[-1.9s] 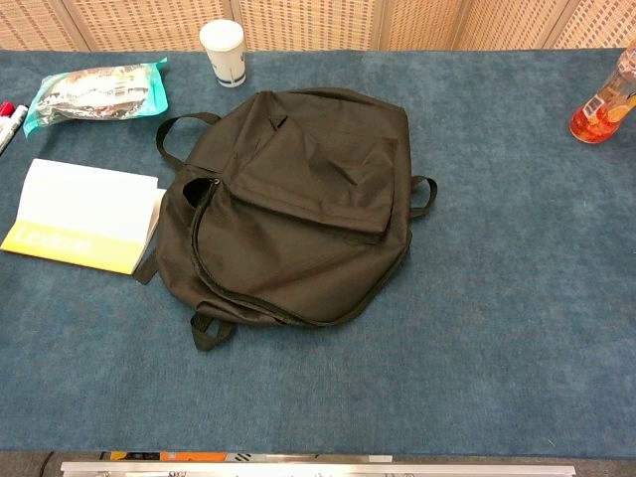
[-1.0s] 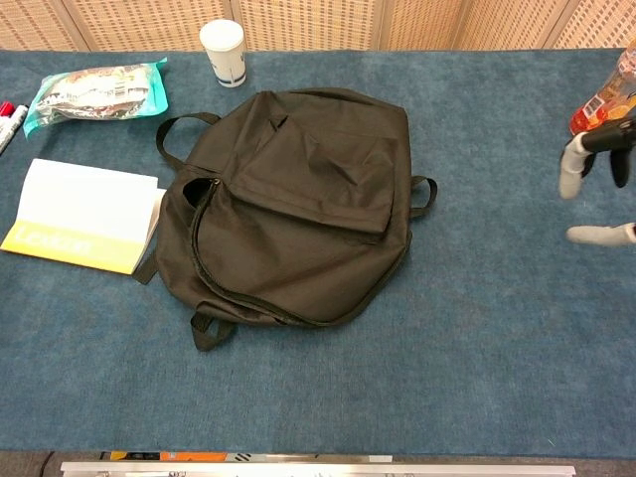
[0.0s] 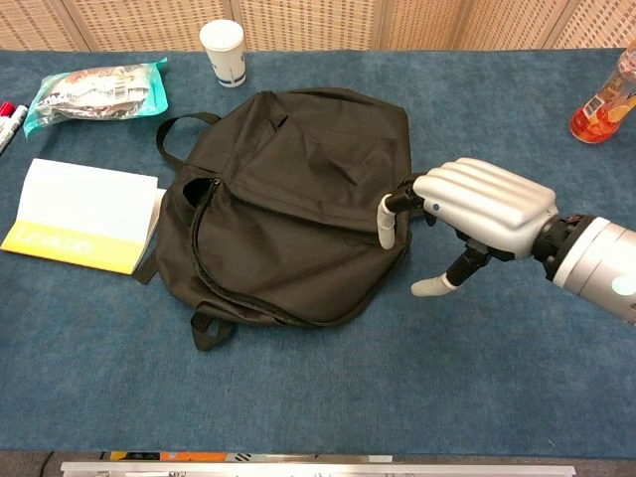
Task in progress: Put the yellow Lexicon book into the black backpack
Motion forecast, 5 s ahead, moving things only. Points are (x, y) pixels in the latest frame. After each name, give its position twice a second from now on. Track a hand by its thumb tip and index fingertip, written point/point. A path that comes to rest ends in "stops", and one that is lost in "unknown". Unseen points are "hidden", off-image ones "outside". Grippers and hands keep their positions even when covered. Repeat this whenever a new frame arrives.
yellow and white Lexicon book: (84, 216) (84, 216) (84, 216) (88, 218) (94, 218) (101, 211) (103, 187) (100, 164) (90, 152) (75, 154) (69, 157)
left robot hand: outside outside (44, 252)/(88, 202) (47, 261)/(87, 211) (58, 261)/(97, 212) (75, 254)/(110, 211) (88, 225)/(105, 202) (83, 188)/(91, 170) (67, 169)/(69, 156) (42, 173)/(42, 161) (27, 177)/(26, 166)
right robot hand: (414, 289)/(388, 245) (440, 246)/(417, 196) (457, 220)/(437, 167) (465, 221)/(445, 169) (473, 220)/(454, 167) (477, 215)/(459, 162) (484, 208)/(467, 154) (485, 208)/(468, 154) (471, 220)/(452, 167) (424, 259)/(397, 211) (355, 306)/(322, 263)

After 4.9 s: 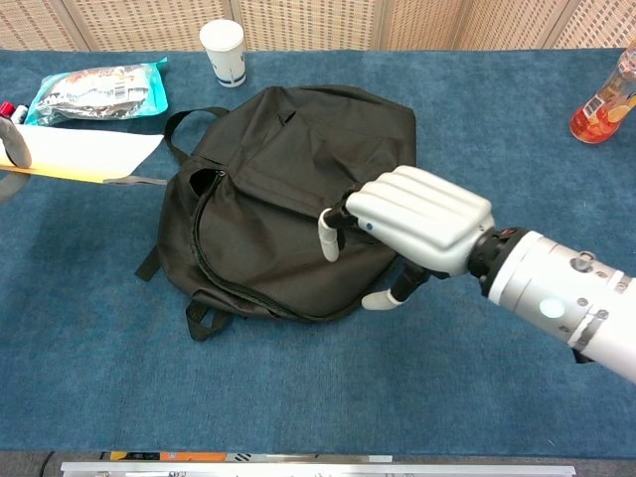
yellow and white Lexicon book: (69, 156) (69, 160) (71, 164) (69, 164) (67, 163) (67, 160) (80, 162) (120, 176) (172, 190) (207, 203) (238, 222)
black backpack: (291, 203) (291, 203) (291, 203) (292, 202) (301, 202) (315, 203) (318, 201) (320, 199) (314, 199) (310, 198) (305, 198)
left robot hand: (27, 176)/(26, 165) (27, 181)/(26, 171) (29, 186)/(28, 177) (24, 186)/(23, 177) (20, 185)/(19, 176) (18, 181)/(17, 172) (25, 181)/(24, 171) (63, 192)/(61, 180) (124, 199)/(124, 186) (161, 208)/(161, 194) (187, 222)/(187, 208)
right robot hand: (365, 302)/(332, 258) (316, 320)/(283, 281) (288, 323)/(258, 287) (289, 302)/(268, 279) (309, 269)/(296, 254) (341, 198)/(331, 182) (352, 121)/(339, 102) (341, 98)/(330, 80) (307, 99)/(296, 80) (292, 97)/(280, 78) (275, 95)/(263, 76)

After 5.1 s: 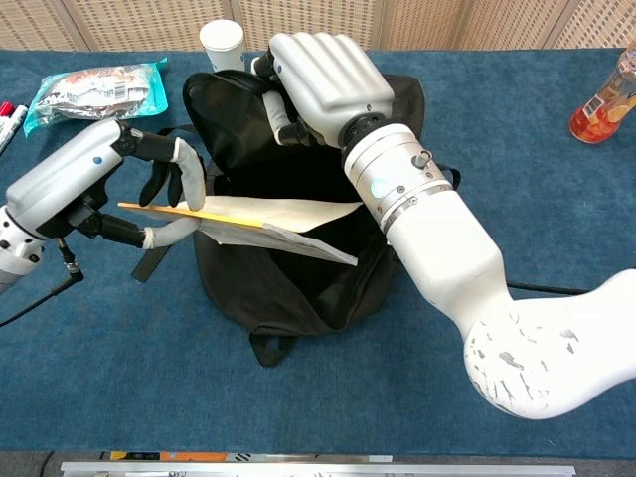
yellow and white Lexicon book: (247, 222) (254, 201) (262, 198) (274, 197) (286, 206) (288, 215) (287, 208) (283, 182) (281, 185) (276, 200) (271, 207)
black backpack: (303, 198) (297, 197) (291, 195) (290, 195) (291, 195) (292, 195) (293, 195) (285, 194) stops
left robot hand: (197, 221)/(197, 207) (215, 202)/(215, 188) (221, 199)/(218, 184) (250, 229)/(257, 210) (261, 249)/(289, 188) (248, 248)/(279, 165) (248, 223)/(257, 176) (247, 192)/(238, 177) (240, 204)/(249, 150) (215, 225)/(245, 140) (174, 234)/(215, 142)
right robot hand: (269, 95)/(257, 76) (258, 97)/(247, 77) (237, 102)/(225, 81) (232, 103)/(220, 81) (238, 98)/(226, 75) (252, 90)/(241, 68) (261, 87)/(249, 65) (260, 90)/(247, 67) (259, 88)/(247, 66) (269, 84)/(257, 61) (279, 88)/(267, 65)

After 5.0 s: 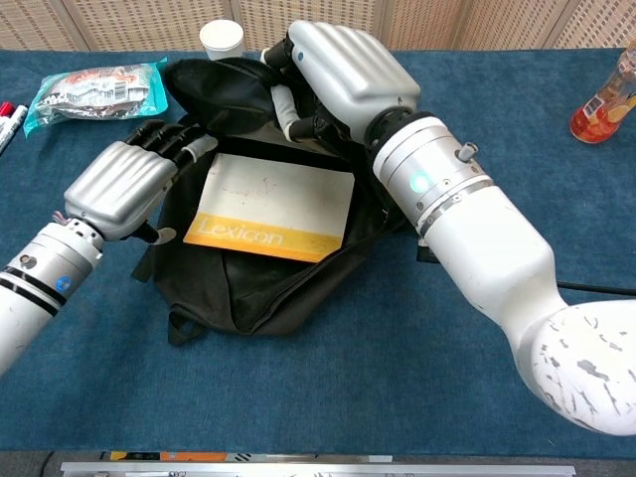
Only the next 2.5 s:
yellow and white Lexicon book: (271, 207) (272, 213) (273, 224) hidden hidden hidden
black backpack: (281, 197) (285, 219) (291, 219) stops
left robot hand: (174, 234)/(215, 142) (104, 196)/(126, 87) (59, 165)/(66, 47) (43, 149)/(35, 19) (0, 179)/(7, 71) outside
right robot hand: (279, 88)/(267, 65) (280, 136)/(265, 113) (284, 244)/(238, 152) (357, 197)/(318, 95) (570, 122)/(566, 112) outside

